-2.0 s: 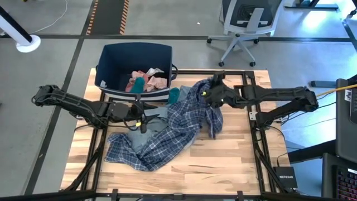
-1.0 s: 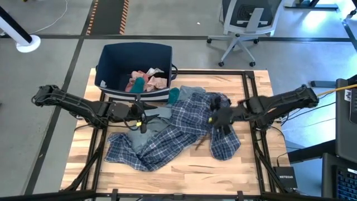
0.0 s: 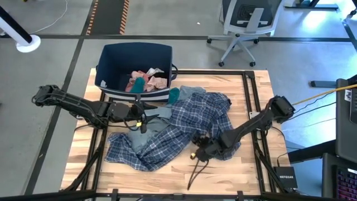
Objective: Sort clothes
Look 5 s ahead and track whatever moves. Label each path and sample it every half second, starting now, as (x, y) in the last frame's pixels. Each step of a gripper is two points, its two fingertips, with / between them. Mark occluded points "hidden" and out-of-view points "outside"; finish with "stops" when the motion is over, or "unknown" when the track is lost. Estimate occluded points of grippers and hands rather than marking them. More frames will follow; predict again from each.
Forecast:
robot's right gripper: (197, 144)/(191, 139) (187, 121)/(182, 115) (197, 142)/(191, 137) (203, 145)/(197, 139) (202, 157)/(196, 150) (191, 143)/(187, 137) (183, 125)/(178, 119) (195, 144)/(189, 138) (192, 136)/(187, 129) (190, 134)/(187, 130) (194, 134)/(193, 133)

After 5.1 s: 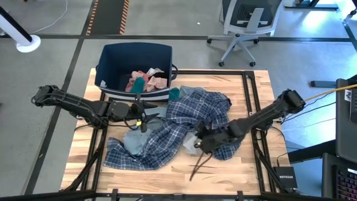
light gray cloth: (192, 142) (193, 137) (182, 105) (169, 64) (162, 65) (157, 77) (152, 80) stops
robot's right gripper: (196, 136)/(195, 135) (197, 137)/(196, 136) (184, 94)/(184, 93) (174, 45)/(175, 44) (160, 50)/(160, 49) (168, 65)/(168, 56) (181, 69)/(179, 59) (193, 110)/(187, 103) (201, 130)/(195, 124) stops

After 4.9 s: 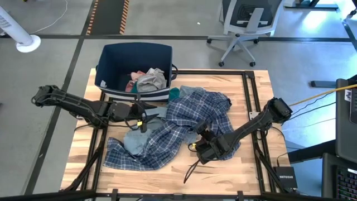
blue plaid pants: (177, 130) (177, 130) (177, 130) (177, 129) (177, 129) (177, 129) (178, 128) (180, 128) (183, 128) (184, 121) (180, 113)
robot's left gripper: (157, 108)/(159, 114) (157, 108)/(159, 114) (157, 108)/(159, 114) (157, 108)/(159, 114) (157, 108)/(159, 114) (157, 108)/(159, 114) (157, 108)/(159, 114) (157, 108)/(159, 114) (157, 108)/(159, 114) (155, 107)/(156, 114) (147, 105)/(148, 112)
robot's right gripper: (200, 132)/(196, 126) (198, 130)/(195, 124) (196, 122)/(194, 117) (190, 125)/(187, 120) (188, 123)/(185, 117) (187, 119)/(187, 118) (191, 115)/(191, 115) (200, 107)/(200, 107) (210, 90)/(210, 90) (205, 71)/(206, 71) (186, 55)/(186, 55)

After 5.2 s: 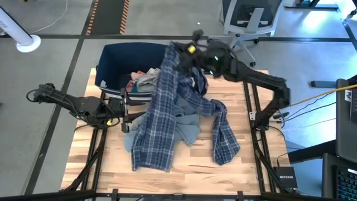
blue plaid pants: (177, 109) (174, 101) (172, 105) (172, 105) (172, 105) (172, 105) (172, 105) (172, 105) (173, 104) (175, 102) (175, 101)
robot's left gripper: (146, 104)/(146, 112) (146, 107)/(147, 114) (147, 107)/(147, 115) (147, 108)/(147, 116) (148, 114)/(148, 121) (142, 111)/(144, 117) (140, 112)/(142, 118) (133, 110)/(137, 115) (153, 111)/(155, 117) (160, 100)/(162, 107) (160, 102)/(162, 108)
robot's right gripper: (173, 43)/(173, 43) (155, 27)/(156, 26) (151, 56)/(152, 50) (174, 64)/(173, 53) (190, 87)/(186, 78) (199, 89)/(196, 81) (201, 95)/(200, 87) (196, 96)/(195, 88) (183, 109)/(181, 101) (181, 108)/(179, 99) (196, 89)/(195, 80)

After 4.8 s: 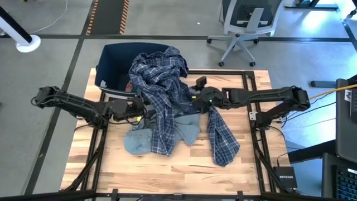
robot's left gripper: (160, 102)/(162, 108) (160, 101)/(162, 108) (160, 101)/(162, 108) (160, 101)/(162, 108) (157, 97)/(159, 104) (144, 92)/(148, 97) (141, 92)/(145, 98) (142, 94)/(145, 100) (144, 97)/(146, 103) stops
robot's right gripper: (192, 96)/(190, 88) (188, 77)/(190, 69) (184, 73)/(187, 65) (189, 63)/(189, 63) (181, 44)/(181, 44) (154, 50)/(155, 50) (146, 64)/(146, 59) (173, 68)/(171, 59) (196, 105)/(192, 97) (192, 110)/(189, 103) (187, 106)/(184, 99)

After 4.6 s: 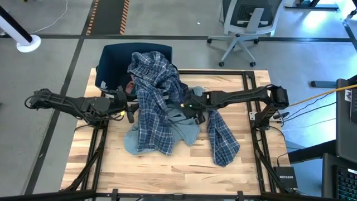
blue plaid pants: (173, 104) (172, 104) (171, 104) (165, 103) (164, 98) (163, 102) (163, 103) stops
robot's right gripper: (189, 112)/(186, 104) (184, 110)/(181, 103) (176, 102)/(176, 101) (165, 74)/(165, 74) (159, 41)/(159, 41) (146, 52)/(146, 50) (161, 69)/(160, 61) (185, 75)/(183, 66) (196, 92)/(193, 85) (191, 102)/(188, 96) (178, 120)/(175, 114)

